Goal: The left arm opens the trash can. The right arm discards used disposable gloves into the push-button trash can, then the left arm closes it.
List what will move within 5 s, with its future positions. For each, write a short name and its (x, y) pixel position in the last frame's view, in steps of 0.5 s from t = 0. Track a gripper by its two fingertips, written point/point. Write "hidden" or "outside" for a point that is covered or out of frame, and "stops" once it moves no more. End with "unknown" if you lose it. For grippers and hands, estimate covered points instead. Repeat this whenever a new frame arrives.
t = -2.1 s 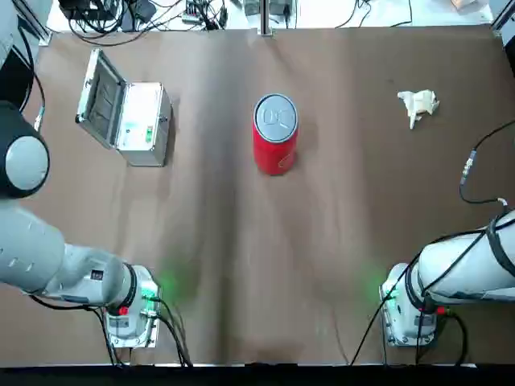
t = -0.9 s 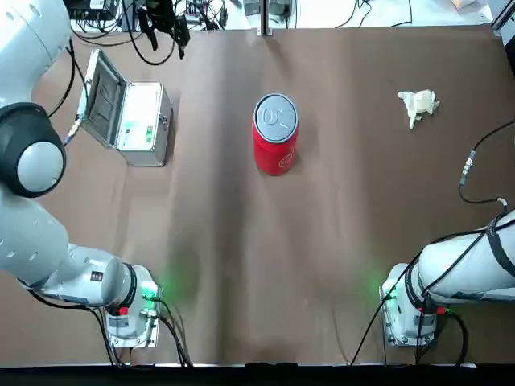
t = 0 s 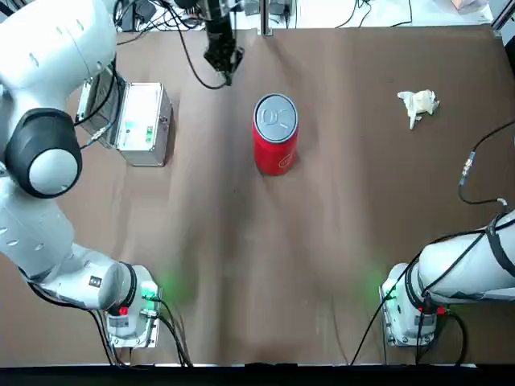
left gripper: (226, 84)/(230, 85) (262, 90)/(265, 91) (284, 107)/(287, 107) (289, 117)/(292, 117) (289, 121)/(292, 121) (288, 124)/(291, 124) (288, 122)/(291, 122) (280, 112)/(286, 111) (256, 92)/(270, 90) (231, 72)/(254, 68) (205, 57)/(232, 54)
right gripper: outside outside (436, 48)/(459, 51) (416, 79)/(437, 80) (405, 96)/(426, 94) (407, 101)/(427, 97) (408, 105)/(428, 99) (414, 105)/(432, 99) (415, 104)/(428, 100) (416, 103)/(424, 100) (415, 98)/(421, 95)

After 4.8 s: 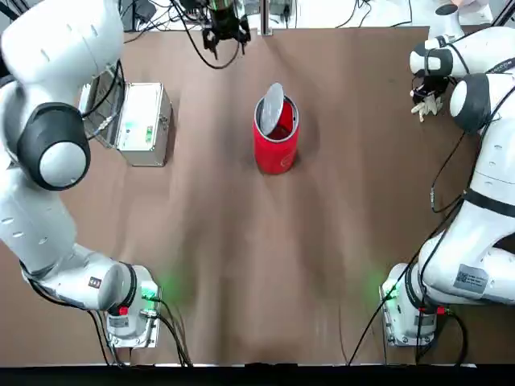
white disposable glove: (426, 105) (422, 93) (417, 81) (410, 69) (374, 63) (342, 77) (310, 94) (297, 101) (293, 104) (291, 105) (289, 106)
left gripper: (216, 60)/(244, 55) (187, 53)/(215, 52) (158, 47)/(186, 48) (130, 42)/(159, 44) outside outside outside outside outside outside outside
right gripper: (416, 103)/(422, 101) (413, 90)/(419, 87) (410, 76)/(416, 74) (405, 63)/(411, 61) (367, 53)/(373, 51) (337, 67)/(345, 66) (308, 84)/(317, 84) (294, 91)/(305, 92) (289, 94)/(301, 95) (287, 95)/(300, 96) (285, 96)/(298, 98)

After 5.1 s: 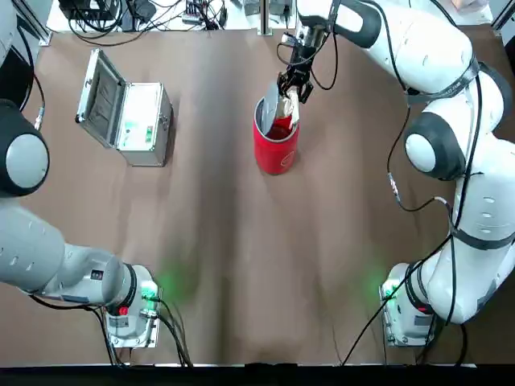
white disposable glove: (288, 106) (288, 108) (291, 118) hidden hidden hidden hidden hidden hidden hidden hidden
left gripper: outside outside outside outside outside outside (181, 44)/(185, 43) (227, 59)/(230, 57) (265, 77)/(268, 75) (275, 95)/(279, 94) (281, 105)/(284, 104)
right gripper: (285, 96)/(298, 98) (283, 98)/(299, 101) (284, 110)/(297, 104) (286, 103)/(300, 100) (288, 92)/(304, 94) (293, 80)/(311, 87) (346, 38)/(367, 46) (406, 7)/(430, 15) outside outside outside

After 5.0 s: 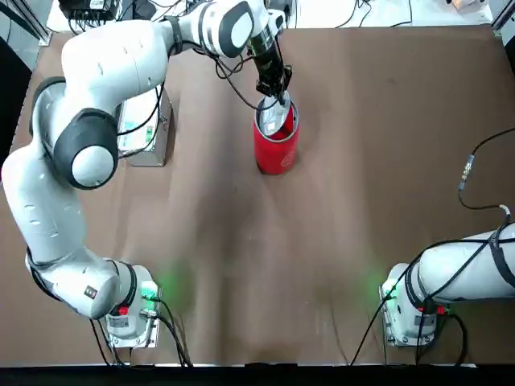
left gripper: (281, 105)/(284, 104) (286, 113)/(289, 112) (286, 119)/(290, 118) (287, 120)/(290, 119) (287, 120)/(291, 119) (286, 118)/(290, 117) (273, 106)/(281, 104) (261, 94)/(272, 91) (240, 78)/(255, 74) (197, 52)/(218, 46) (165, 32)/(192, 25)
right gripper: outside (446, 8)/(479, 7) (443, 12)/(476, 11) (443, 11)/(475, 10) (444, 10)/(476, 9) (443, 9)/(475, 7) (442, 10)/(473, 9) (440, 11)/(471, 11) (439, 12)/(470, 13) (439, 16)/(469, 17) (439, 19)/(469, 20)

